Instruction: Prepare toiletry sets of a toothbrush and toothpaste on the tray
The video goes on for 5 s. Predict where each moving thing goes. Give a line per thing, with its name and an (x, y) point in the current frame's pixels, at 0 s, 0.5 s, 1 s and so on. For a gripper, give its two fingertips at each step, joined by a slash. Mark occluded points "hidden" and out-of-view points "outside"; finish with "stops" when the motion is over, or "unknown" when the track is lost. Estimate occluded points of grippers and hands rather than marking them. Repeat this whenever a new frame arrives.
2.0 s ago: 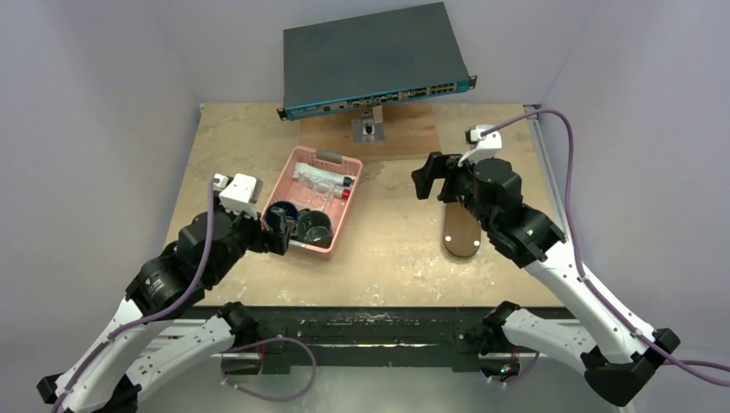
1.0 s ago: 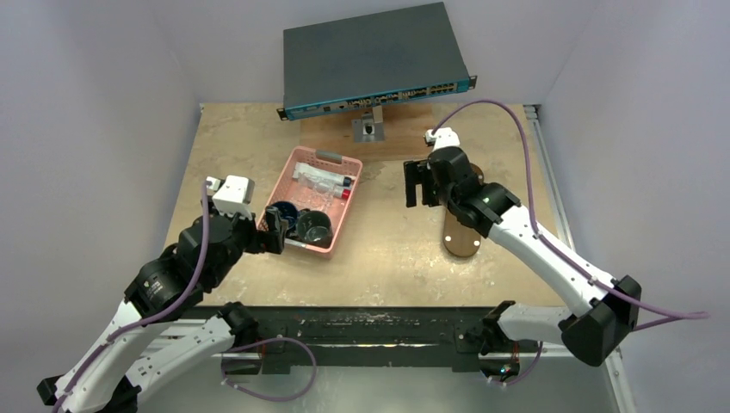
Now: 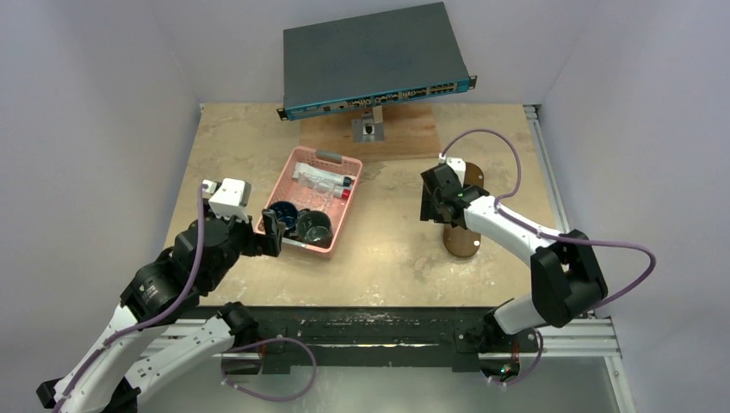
robot's right gripper: (429, 214)/(454, 216) (434, 215)/(450, 217) (438, 217)/(447, 218) (439, 218)/(445, 218) (435, 230)/(441, 231) (436, 225)/(443, 226) (442, 202)/(454, 204) (468, 178)/(488, 189) (486, 162)/(507, 182) (487, 159)/(505, 180) (477, 164)/(496, 183)

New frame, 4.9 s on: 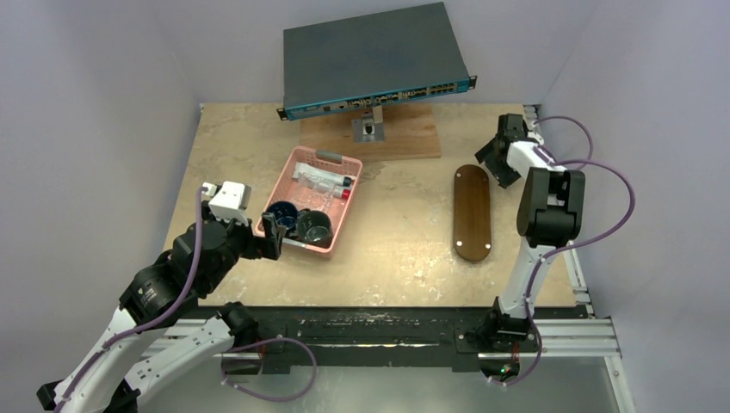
oval wooden tray: (472, 213) (468, 218) (461, 227) (453, 236) (448, 247) (447, 255) stops
robot's right gripper: (482, 164)/(500, 183) (463, 167)/(483, 182) (436, 177)/(458, 186) (407, 187)/(431, 191) (390, 208)/(414, 207) (374, 228)/(398, 222) (377, 231)/(402, 225) (398, 238)/(427, 237) (434, 238)/(465, 248) (477, 233)/(504, 255) (498, 240)/(519, 266)

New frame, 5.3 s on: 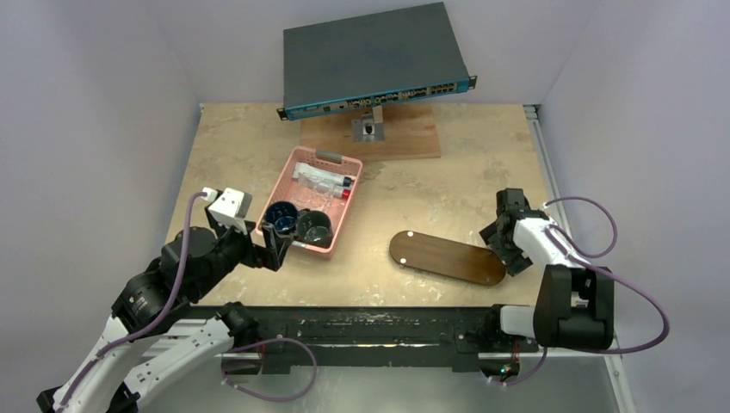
oval wooden tray: (447, 258) (443, 258) (432, 257) (417, 258) (403, 264) (397, 268) stops
robot's right gripper: (490, 245)/(510, 271) (483, 246)/(503, 272) (463, 242)/(488, 262) (447, 239)/(473, 255) (430, 245)/(458, 257) (417, 248)/(447, 256) (400, 208)/(430, 211) (370, 187)/(394, 184) (358, 173)/(374, 167) (351, 171)/(365, 164) (349, 161)/(359, 156)

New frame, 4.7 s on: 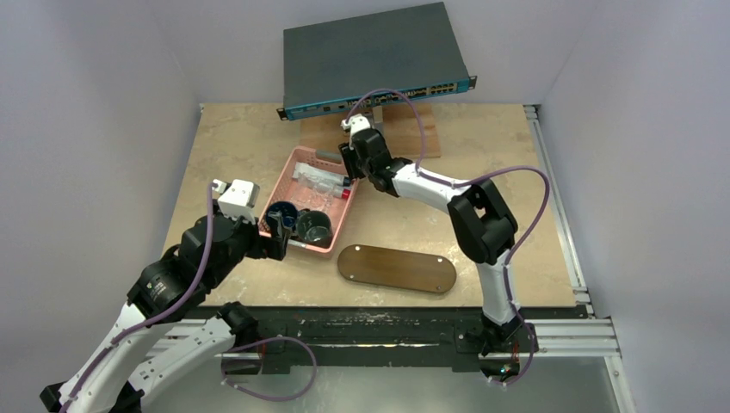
pink plastic basket: (311, 201) (311, 201) (311, 201) (312, 203) (317, 202) (329, 201) (344, 199) (344, 199) (344, 199) (344, 199) (338, 196)
robot's right gripper: (349, 166)/(362, 160) (350, 161)/(360, 157) (354, 164)/(359, 162) (360, 169)/(365, 167) (370, 173)/(375, 173) (391, 179)/(393, 180) (406, 187)/(408, 188) (401, 181)/(418, 182) (385, 169)/(402, 164) (377, 175)/(392, 169) (384, 174)/(385, 173)

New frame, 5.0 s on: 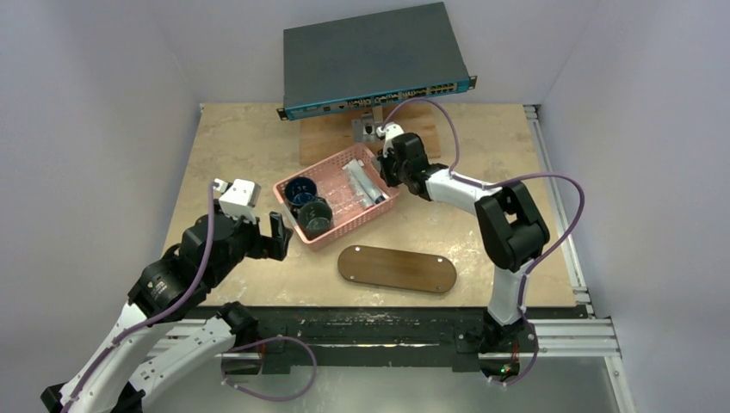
pink plastic basket: (338, 196) (347, 196) (360, 196) (376, 192) stops
robot's left gripper: (253, 220)/(291, 230) (253, 220)/(291, 230) (253, 220)/(291, 230) (254, 220)/(292, 230) (254, 220)/(292, 229) (256, 220)/(294, 230) (273, 228)/(308, 237) (302, 244)/(333, 248) (321, 244)/(350, 246) (328, 242)/(356, 244) (332, 237)/(361, 239)
robot's right gripper: (384, 174)/(385, 173) (397, 182)/(399, 181) (412, 189)/(414, 189) (431, 191)/(433, 191) (431, 185)/(445, 185) (422, 185)/(439, 184) (419, 226)/(436, 225) (448, 243)/(456, 246) (461, 257)/(462, 257) (465, 266)/(465, 266) (463, 273)/(463, 273)

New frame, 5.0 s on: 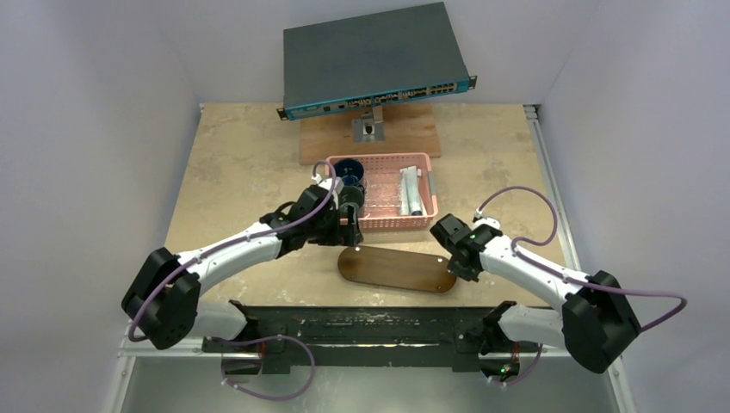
oval wooden tray: (397, 268) (388, 268) (380, 268) (375, 268) (374, 269) (373, 271) (372, 272) (371, 272) (368, 272) stops
robot's left gripper: (333, 237)/(361, 238) (331, 238)/(360, 240) (321, 252)/(350, 254) (316, 259)/(345, 260) (315, 267)/(343, 268) (312, 269)/(340, 270) (312, 250)/(342, 252) (318, 248)/(348, 250) (321, 249)/(350, 251) (318, 255)/(347, 258) (310, 247)/(341, 250)
robot's right gripper: (463, 274)/(463, 274) (451, 273)/(451, 273) (444, 270)/(444, 270) (436, 263)/(436, 263) (432, 259)/(432, 259) (429, 254)/(429, 254) (441, 260)/(441, 260) (437, 280)/(437, 280) (429, 280)/(429, 280) (427, 275)/(427, 275) (434, 259)/(435, 260)

